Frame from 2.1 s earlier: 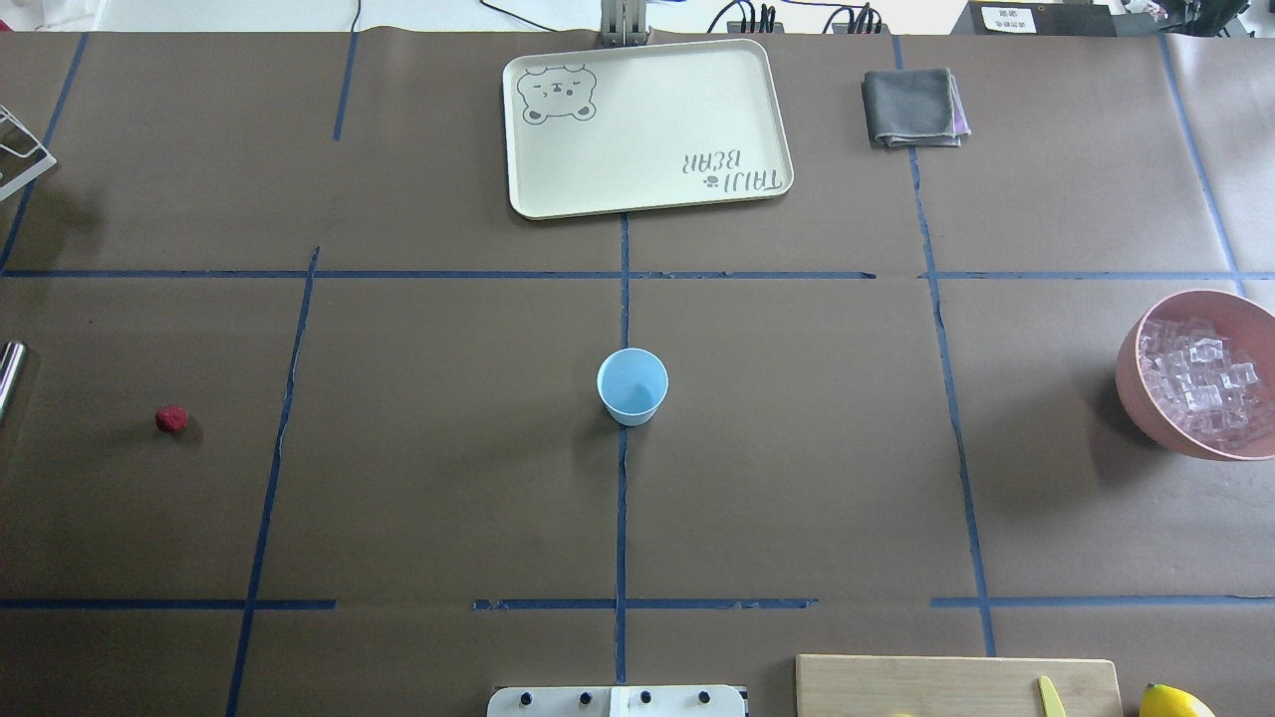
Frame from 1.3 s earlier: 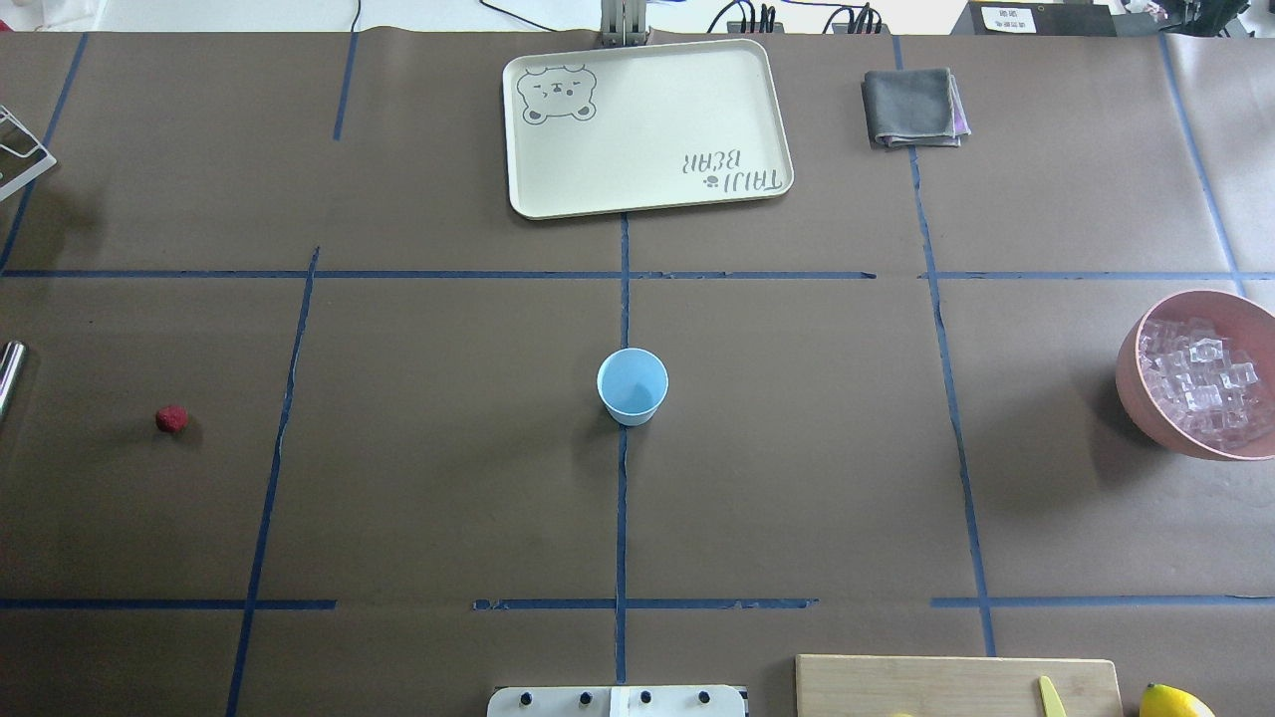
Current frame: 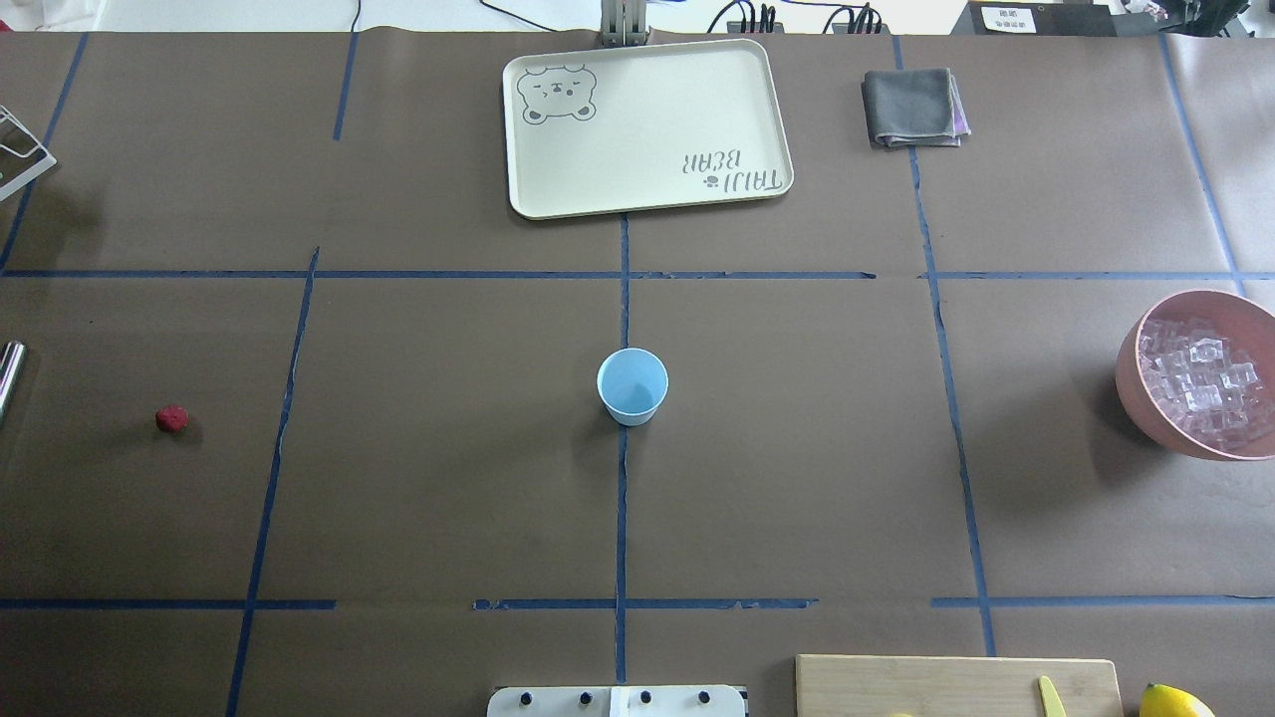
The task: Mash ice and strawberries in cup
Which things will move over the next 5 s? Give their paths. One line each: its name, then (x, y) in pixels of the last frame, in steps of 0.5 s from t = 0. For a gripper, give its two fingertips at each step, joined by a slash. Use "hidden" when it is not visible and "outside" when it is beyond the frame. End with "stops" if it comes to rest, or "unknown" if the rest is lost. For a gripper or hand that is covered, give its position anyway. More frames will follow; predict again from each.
clear ice cube: (1201, 394) (1201, 394) (1201, 394) (1201, 394) (1201, 394) (1201, 394) (1196, 396) (1080, 373) (946, 345) (761, 350) (670, 366)
right gripper: outside (1245, 327)/(1273, 354) (1200, 352)/(1273, 375) (1180, 373)/(1255, 394) (1166, 387)/(1239, 407) (1161, 390)/(1229, 408) (1175, 392)/(1212, 400) (1064, 368)/(1094, 375) (932, 339)/(960, 347) (749, 346)/(775, 354) (657, 360)/(684, 369)

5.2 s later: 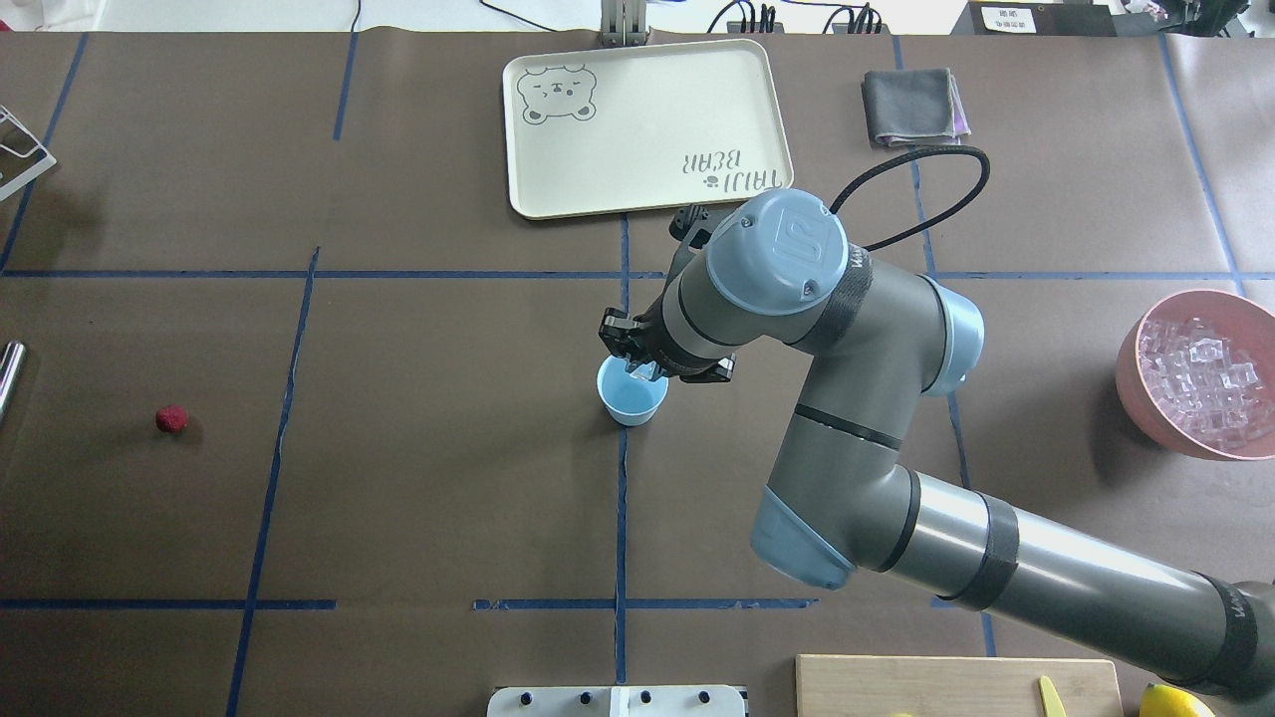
clear ice cube: (641, 370) (636, 391) stops
clear ice cube: (1239, 376) (1239, 376) (1239, 376) (1239, 376) (1239, 376) (1239, 376) (1239, 376) (1239, 376) (1241, 378) (1151, 342) (1000, 311)
right gripper: (628, 364)/(655, 374) (605, 358)/(672, 382) (799, 293)/(880, 318) (1089, 284)/(1169, 290) (1193, 330)/(1261, 340) (1201, 357)/(1273, 362) (1193, 378)/(1272, 374) (1202, 380)/(1271, 376) (1221, 380)/(1258, 378) (1133, 341)/(1166, 344) (982, 307)/(1014, 316)

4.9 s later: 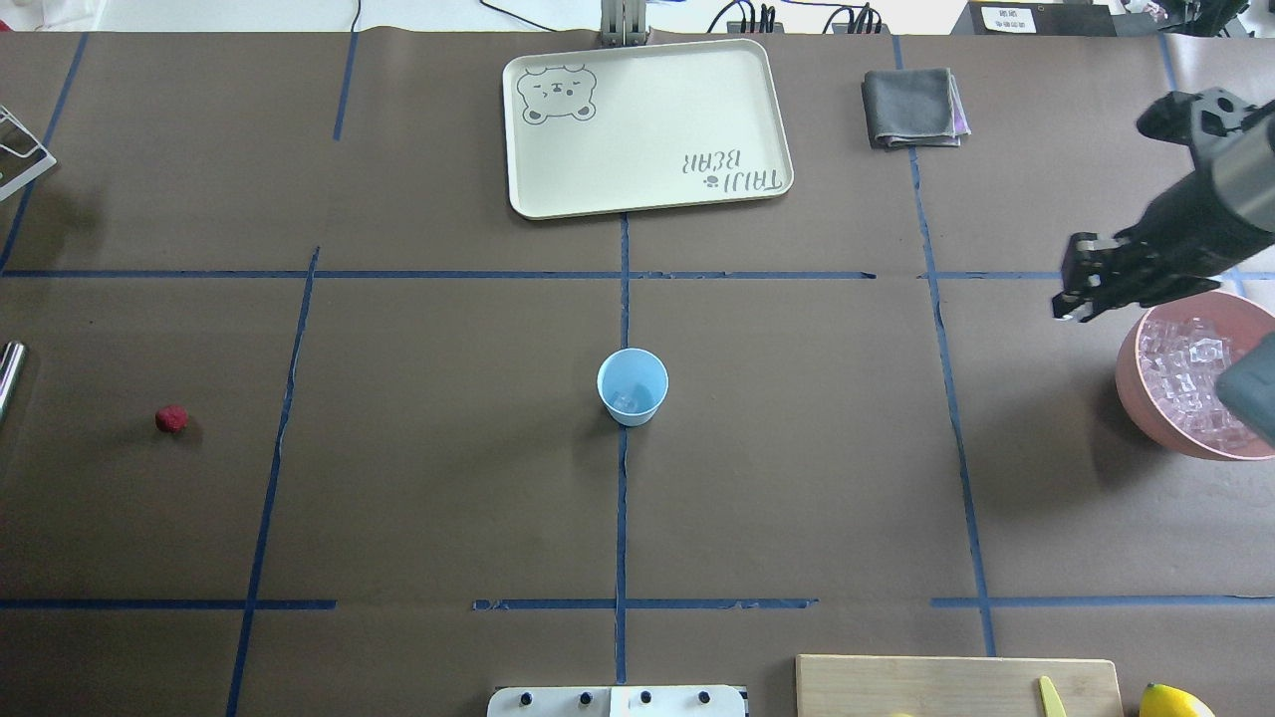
clear ice cube: (1076, 311) (815, 333) (644, 358) (628, 375) (632, 389) stops
right gripper: (1058, 309)/(1090, 315) (798, 330)/(829, 340) (628, 356)/(658, 366) (607, 363)/(647, 378) (665, 347)/(728, 369) (829, 302)/(919, 327) (1114, 314)/(1204, 317) (1170, 333)/(1259, 335) (1179, 344)/(1263, 346) (1186, 350)/(1259, 352) (1187, 348)/(1241, 349)

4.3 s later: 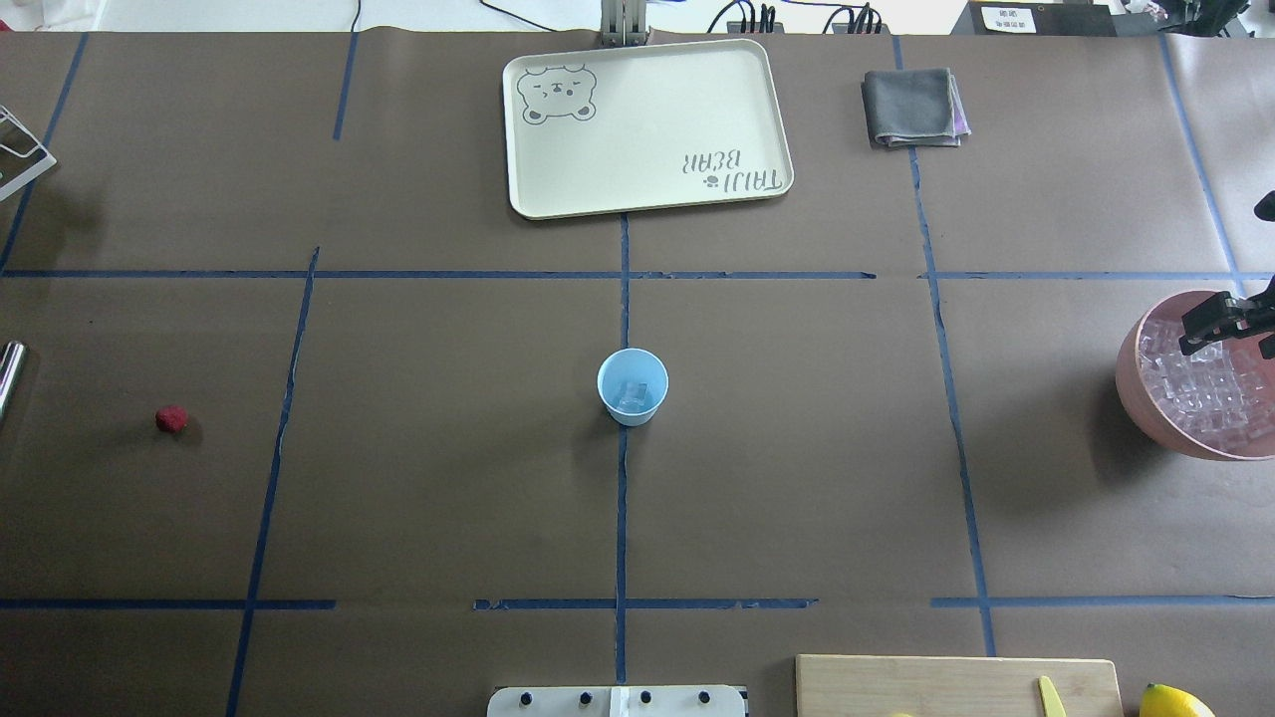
clear ice cube: (1205, 351) (1205, 351) (1205, 351) (1168, 341) (1092, 320) (918, 326) (721, 338) (631, 351) (628, 358) (628, 370) (629, 382)
right gripper: (1185, 351)/(1265, 353) (1187, 349)/(1248, 350) (1189, 347)/(1230, 348) (1152, 337)/(1184, 338) (1076, 316)/(1108, 320) (902, 322)/(933, 328) (705, 334)/(735, 343) (616, 345)/(645, 357) (612, 354)/(642, 364) (671, 343)/(722, 362) (736, 331)/(809, 359)

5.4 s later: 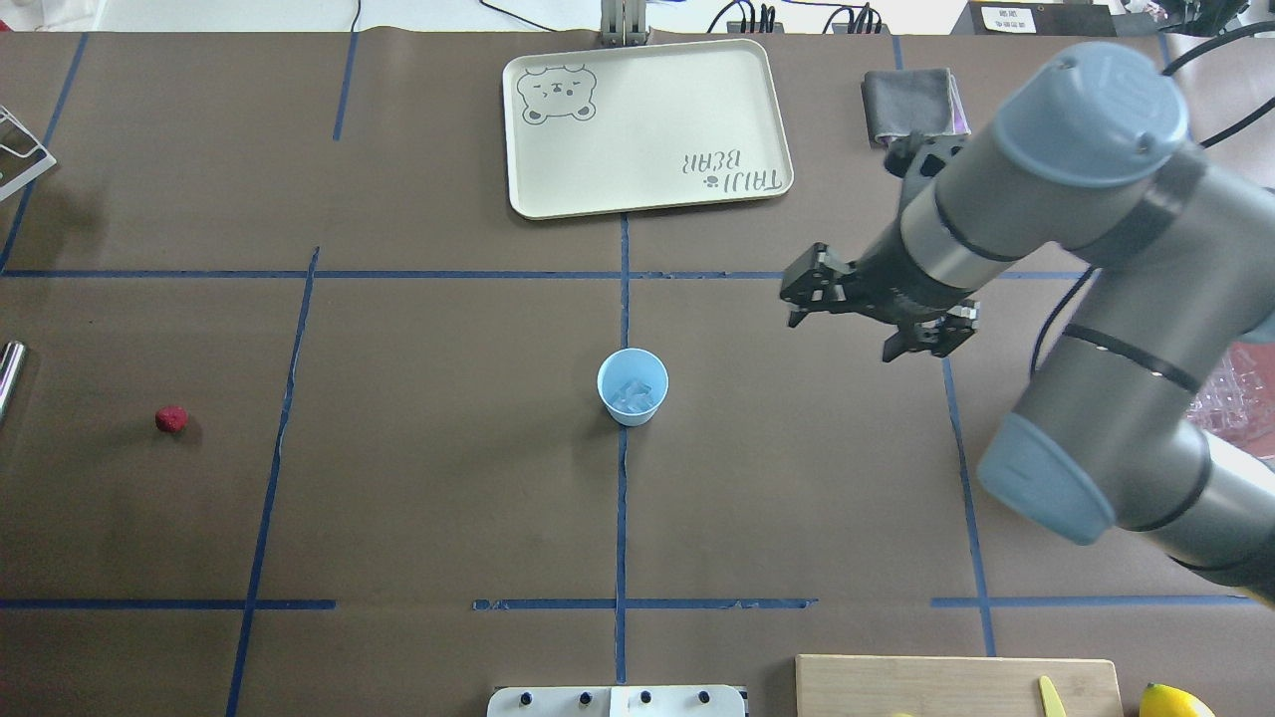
red strawberry: (171, 418) (171, 418) (171, 418) (171, 418) (171, 418) (212, 408) (338, 384) (516, 358) (574, 364) (632, 369) (628, 380)
left gripper: outside (122, 361)/(104, 351) (182, 393)/(163, 383) (198, 400)/(154, 396) (189, 414)/(160, 413) (227, 402)/(201, 406) (351, 375)/(326, 382) (526, 348)/(502, 356) (585, 354)/(560, 362) (643, 359)/(618, 367) (658, 352)/(593, 374)
right gripper: (793, 321)/(887, 356) (996, 328)/(1095, 337) (1080, 329)/(1179, 329) stops

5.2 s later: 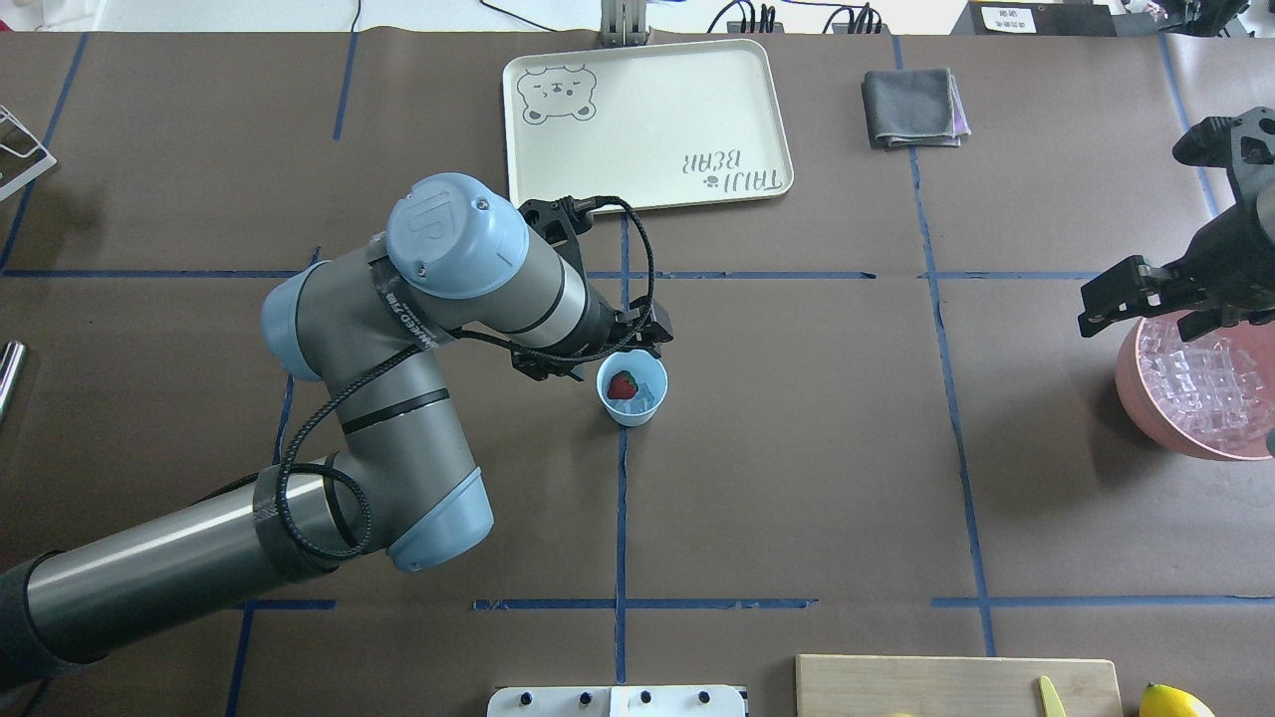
steel muddler with black tip: (2, 398) (2, 398) (2, 398) (2, 398) (2, 398) (2, 398) (2, 398) (2, 398) (0, 398) (10, 400) (56, 376)
left gripper: (659, 349)/(578, 376) (465, 341)/(405, 355) (164, 335)/(147, 324) (8, 347)/(0, 354) outside outside (7, 379)/(0, 381) (16, 396)/(0, 388) (9, 400)/(0, 392) (29, 389)/(7, 381) (82, 351)/(54, 343)
right gripper: (1084, 333)/(1183, 337) (1130, 327)/(1222, 332) (1202, 314)/(1273, 321) (1217, 310)/(1273, 318) (1213, 309)/(1273, 317) stops

